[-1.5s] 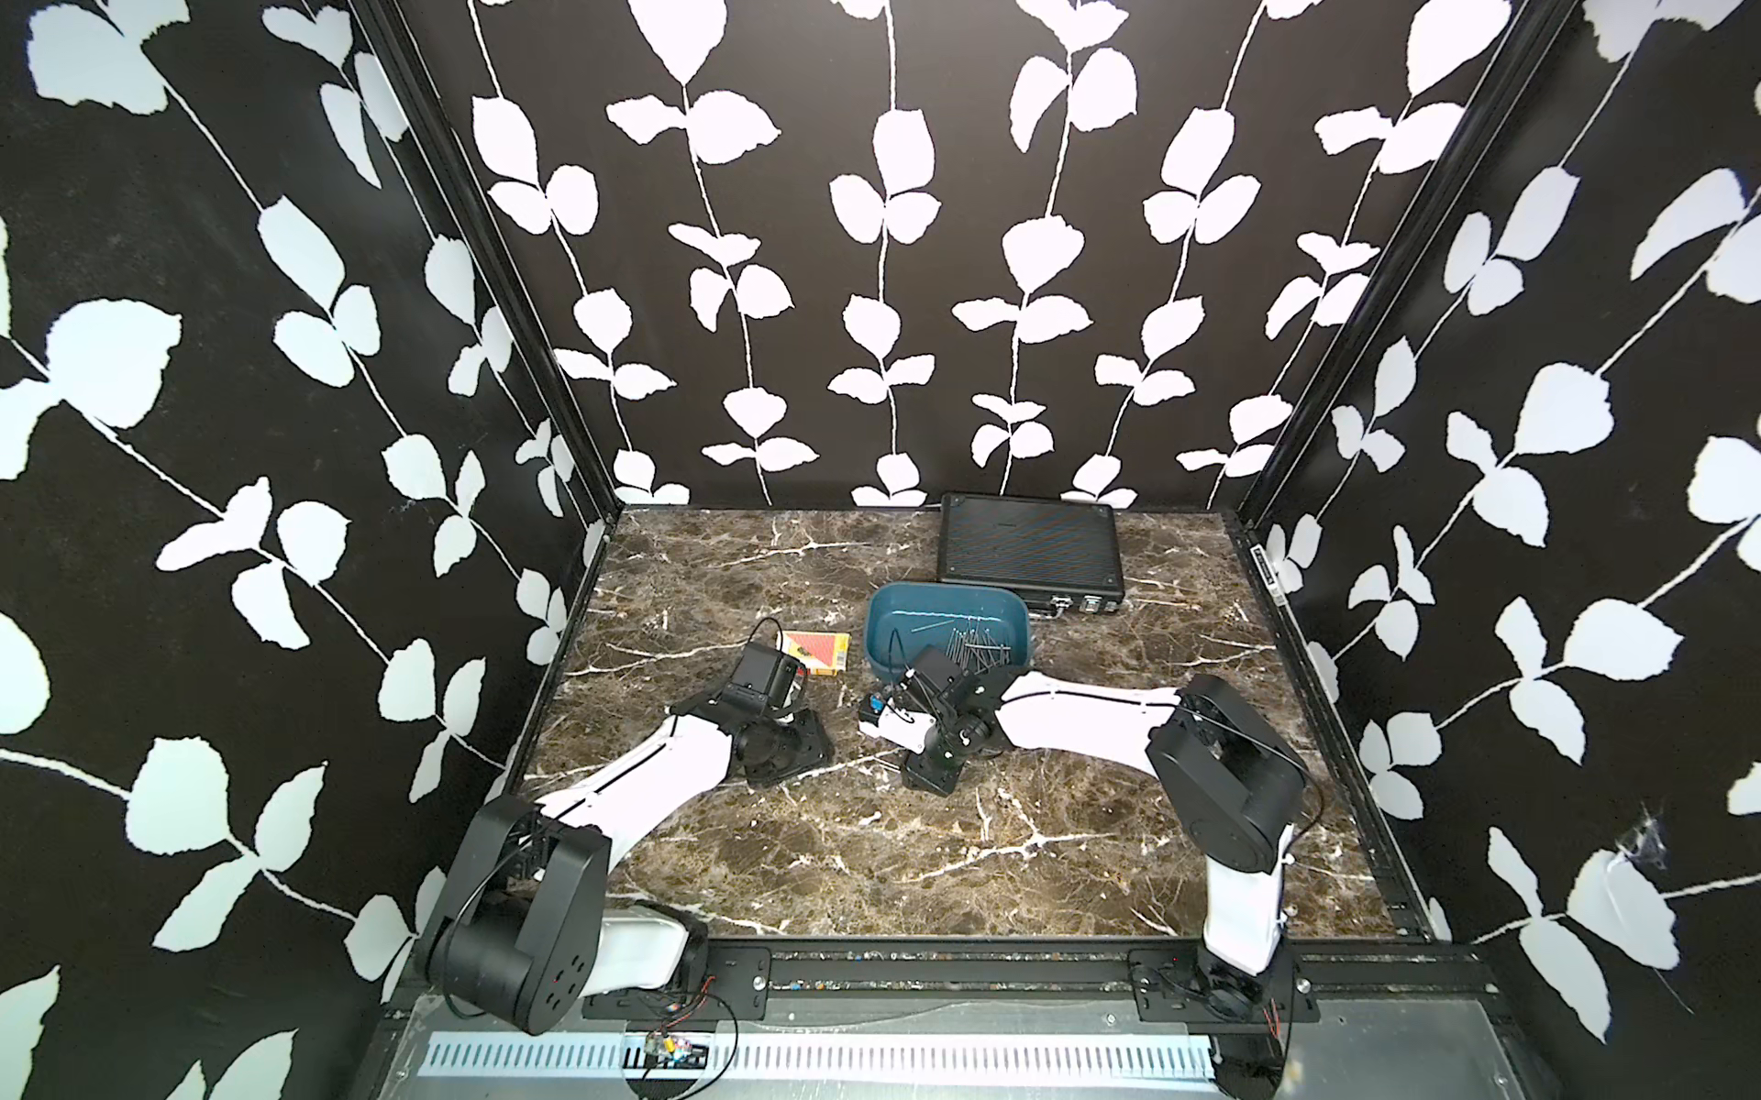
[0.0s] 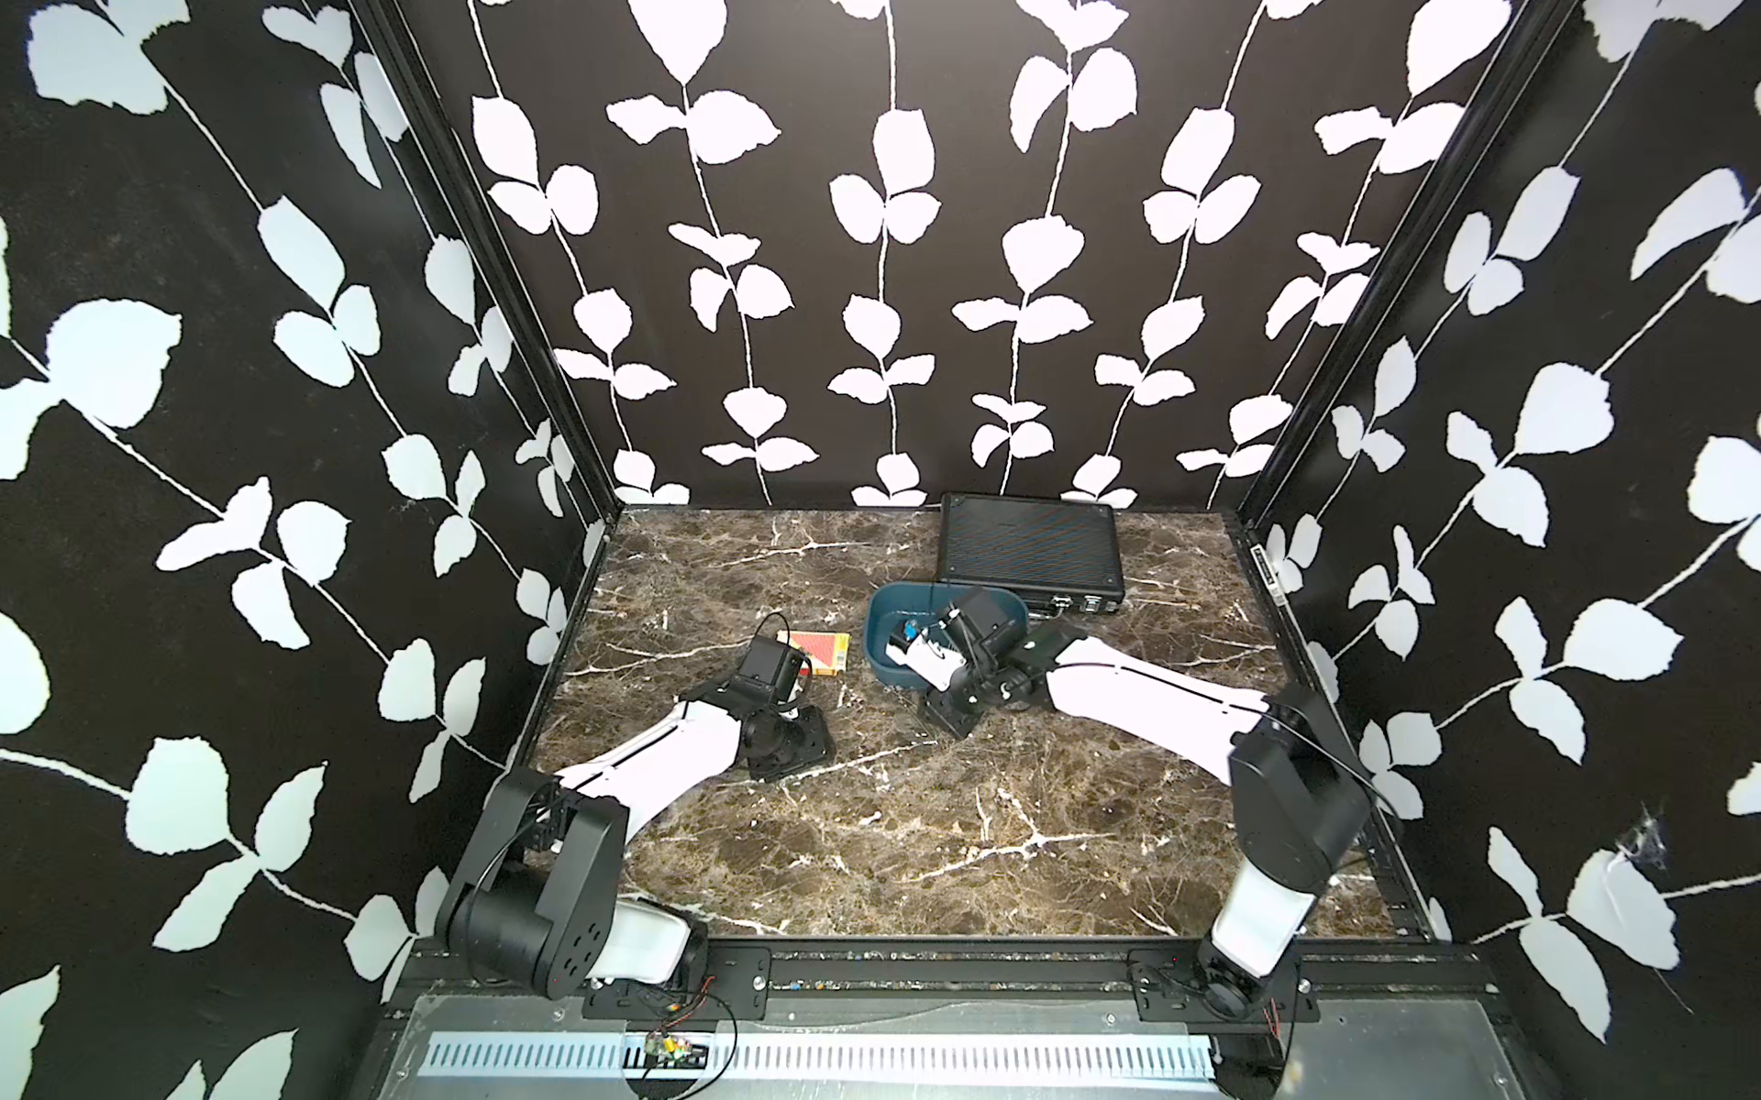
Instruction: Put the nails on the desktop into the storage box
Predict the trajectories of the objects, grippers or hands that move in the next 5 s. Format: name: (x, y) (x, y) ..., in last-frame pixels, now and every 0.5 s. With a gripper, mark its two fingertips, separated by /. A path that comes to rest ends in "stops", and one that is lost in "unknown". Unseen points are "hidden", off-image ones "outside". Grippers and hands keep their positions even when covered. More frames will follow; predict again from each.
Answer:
robot's left gripper: (802, 761)/(833, 749) (800, 763)/(831, 751) (799, 763)/(830, 751) (796, 762)/(829, 750) (804, 755)/(835, 742) (818, 729)/(848, 718) (788, 688)/(817, 675) (769, 697)/(800, 682) (774, 735)/(804, 719) stops
robot's right gripper: (919, 718)/(929, 705) (917, 743)/(932, 725) (919, 739)/(933, 722) (912, 721)/(912, 721) (910, 668)/(910, 668) (952, 631)/(953, 630) (936, 653)/(951, 644) (927, 722)/(949, 707) (904, 716)/(928, 697) (883, 702)/(899, 687) (898, 706)/(898, 706)

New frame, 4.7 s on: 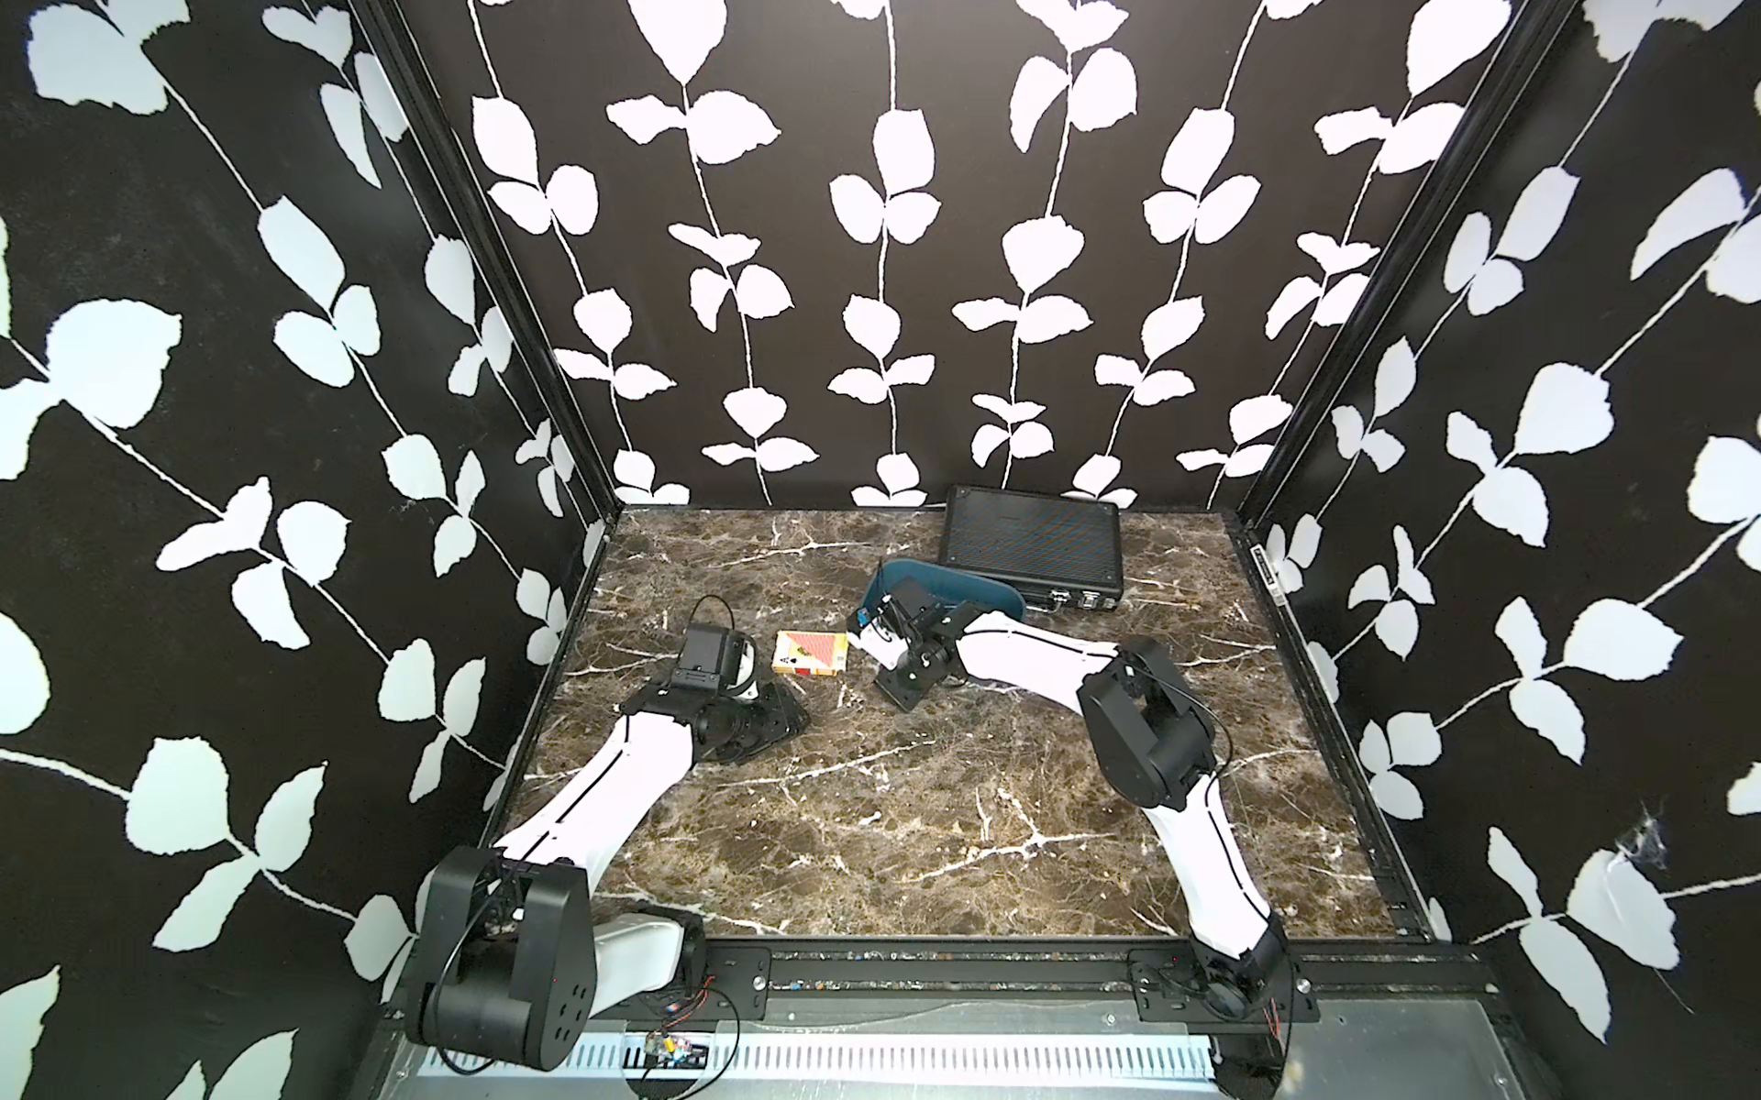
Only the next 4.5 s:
robot's left gripper: (777, 736)/(807, 719) (778, 734)/(807, 717) (781, 730)/(809, 712) (780, 730)/(809, 712) (780, 732)/(809, 714) (782, 693)/(812, 677) (738, 641)/(787, 626) (704, 655)/(764, 653) stops
robot's right gripper: (888, 694)/(890, 692) (903, 706)/(903, 706) (939, 589)/(939, 589) (980, 587)/(980, 587) (974, 612)/(988, 619) (995, 572)/(1019, 577) (1127, 567)/(1176, 569) (1147, 654)/(1196, 658) (1139, 673)/(1188, 676) (1128, 666)/(1190, 666)

